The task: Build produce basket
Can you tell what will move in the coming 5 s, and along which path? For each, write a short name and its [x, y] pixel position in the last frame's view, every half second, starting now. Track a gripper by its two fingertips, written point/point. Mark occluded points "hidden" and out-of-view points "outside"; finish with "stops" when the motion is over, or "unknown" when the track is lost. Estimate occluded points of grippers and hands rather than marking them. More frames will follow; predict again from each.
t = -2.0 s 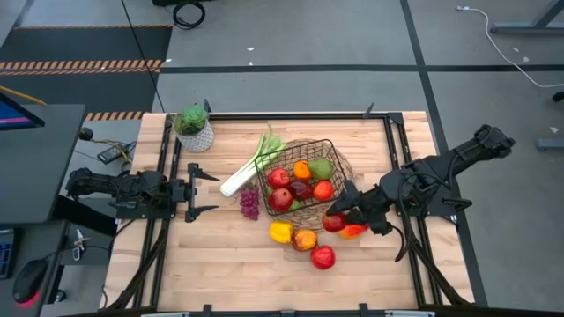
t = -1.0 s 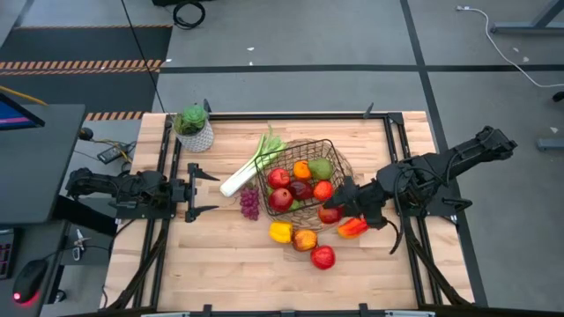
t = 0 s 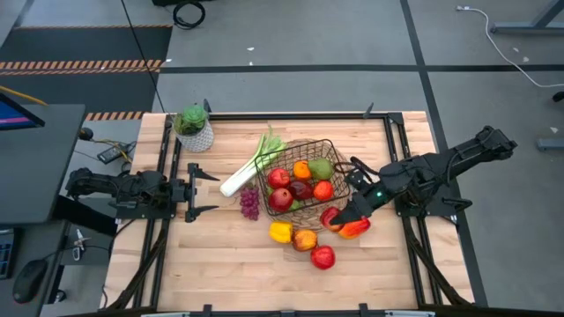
small red-yellow apple: [332, 219] [332, 218] [329, 212] [319, 200] [310, 190] [309, 186] [309, 183] [310, 182] stops
robot's right gripper: [332, 224]/[333, 223] [334, 225]/[328, 217] [336, 228]/[324, 209] [326, 219]/[316, 198] [308, 197]/[308, 177] [312, 191]/[313, 173] [315, 201]/[310, 180] [307, 196]/[302, 173] [313, 255]/[298, 232] [312, 263]/[301, 240] [309, 256]/[303, 231]

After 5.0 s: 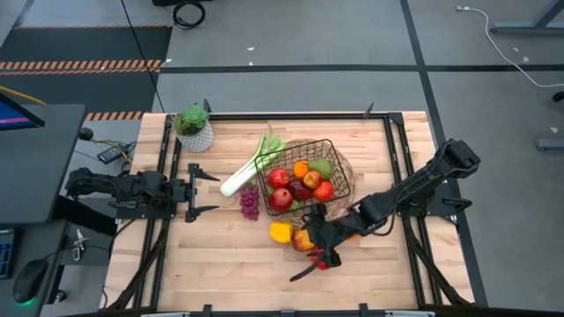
red-yellow pomegranate: [305, 240] [305, 240] [306, 238] [307, 234] [308, 228] [322, 232] [322, 227] [308, 194] [308, 149] [303, 141] [298, 142]
bright red round fruit: [323, 257] [323, 257] [348, 253] [360, 252] stops
robot's right gripper: [309, 256]/[303, 231] [304, 257]/[298, 234] [306, 251]/[300, 229] [307, 249]/[301, 227] [307, 243]/[302, 219] [321, 229]/[315, 204] [330, 244]/[315, 220] [297, 191]/[305, 170] [300, 143]/[316, 136] [288, 165]/[293, 142] [297, 159]/[293, 136]

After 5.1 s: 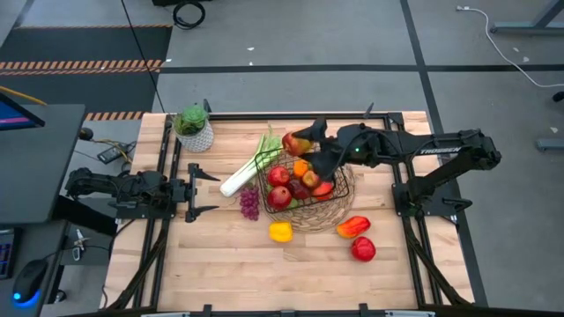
red-yellow pomegranate: [297, 143] [300, 135] [303, 135] [305, 149] [307, 164] [311, 175] [316, 186] [316, 178] [317, 171] [317, 164] [310, 166]
robot's right gripper: [298, 156]/[293, 136] [303, 146]/[293, 136] [297, 147]/[303, 123] [302, 165]/[313, 157] [303, 160]/[306, 163] [311, 166]/[308, 171] [317, 184]/[310, 185] [305, 171]/[313, 159] [309, 173]/[318, 156] [309, 173]/[318, 155] [301, 175]/[309, 157]

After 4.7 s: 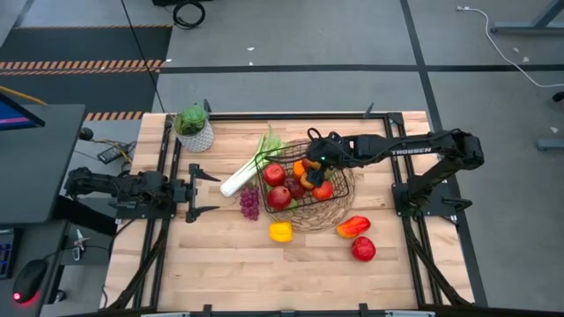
red-yellow pomegranate: [315, 163] [308, 167] [301, 166] [294, 164] stops
robot's right gripper: [306, 172]/[315, 155] [300, 176]/[309, 158] [298, 175]/[304, 153] [291, 167]/[301, 149] [288, 175]/[299, 164] [293, 178]/[302, 167] [299, 157]/[309, 145] [313, 167]/[328, 162] [314, 158]/[329, 155] [313, 154]/[327, 152] [343, 155]/[359, 148]

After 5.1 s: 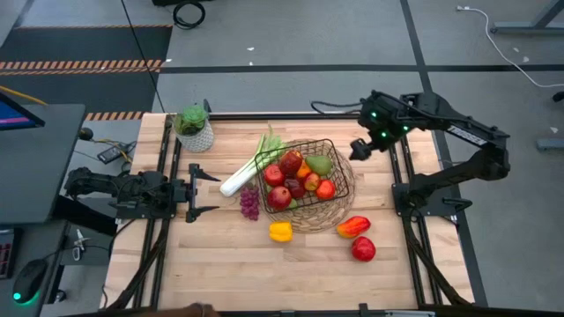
robot's right gripper: [349, 160]/[366, 152] [353, 161]/[368, 151] [354, 165]/[368, 155] [354, 165]/[368, 155] [354, 165]/[368, 155] [355, 166]/[369, 155] [361, 185]/[377, 174] [360, 210]/[376, 199] [369, 231]/[381, 216] [360, 232]/[365, 213] [363, 237]/[367, 217]

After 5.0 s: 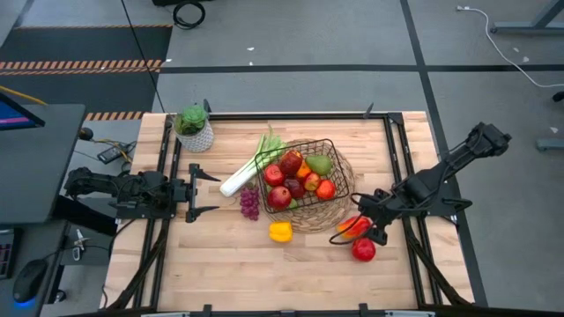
robot's right gripper: [363, 237]/[367, 217] [363, 232]/[362, 210] [358, 237]/[355, 214] [360, 238]/[358, 217] [363, 237]/[361, 217] [367, 234]/[365, 217] [369, 233]/[367, 221] stops

